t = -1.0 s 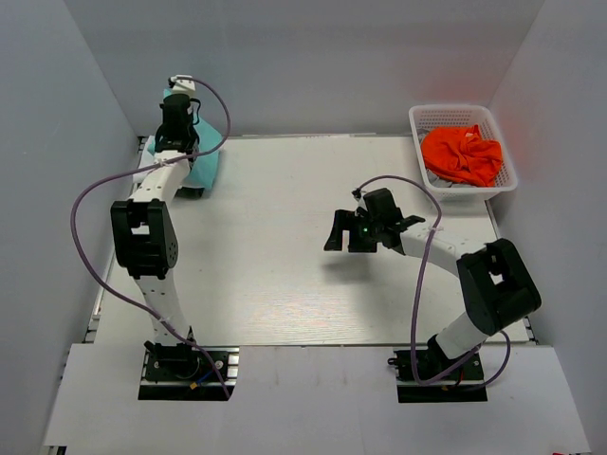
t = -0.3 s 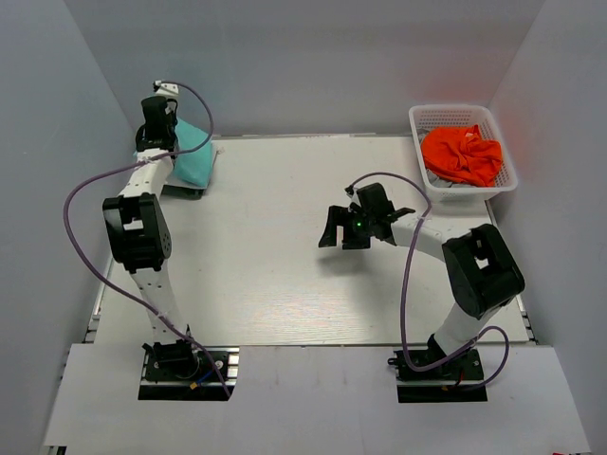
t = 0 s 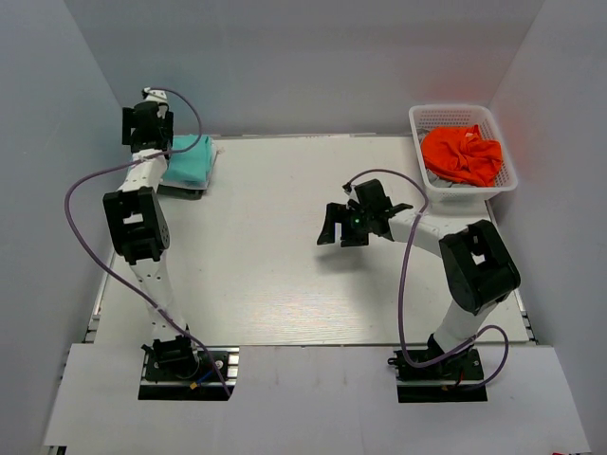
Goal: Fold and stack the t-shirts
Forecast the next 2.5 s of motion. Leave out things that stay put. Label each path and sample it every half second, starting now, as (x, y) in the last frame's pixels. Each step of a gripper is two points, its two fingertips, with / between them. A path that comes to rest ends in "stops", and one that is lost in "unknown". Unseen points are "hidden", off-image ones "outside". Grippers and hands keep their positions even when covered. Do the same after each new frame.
teal t-shirt: (178, 160) (178, 160) (177, 159) (175, 162) (170, 165) (168, 166)
robot's left gripper: (126, 133)/(154, 136) (121, 123)/(153, 117) (149, 142)/(178, 134) (158, 181)/(182, 169) (147, 156)/(172, 144) (236, 191)/(261, 188)
robot's right gripper: (319, 242)/(341, 244) (321, 237)/(342, 238) (330, 247)/(353, 246) (335, 252)/(359, 251) (336, 249)/(359, 248) (356, 242)/(382, 244)

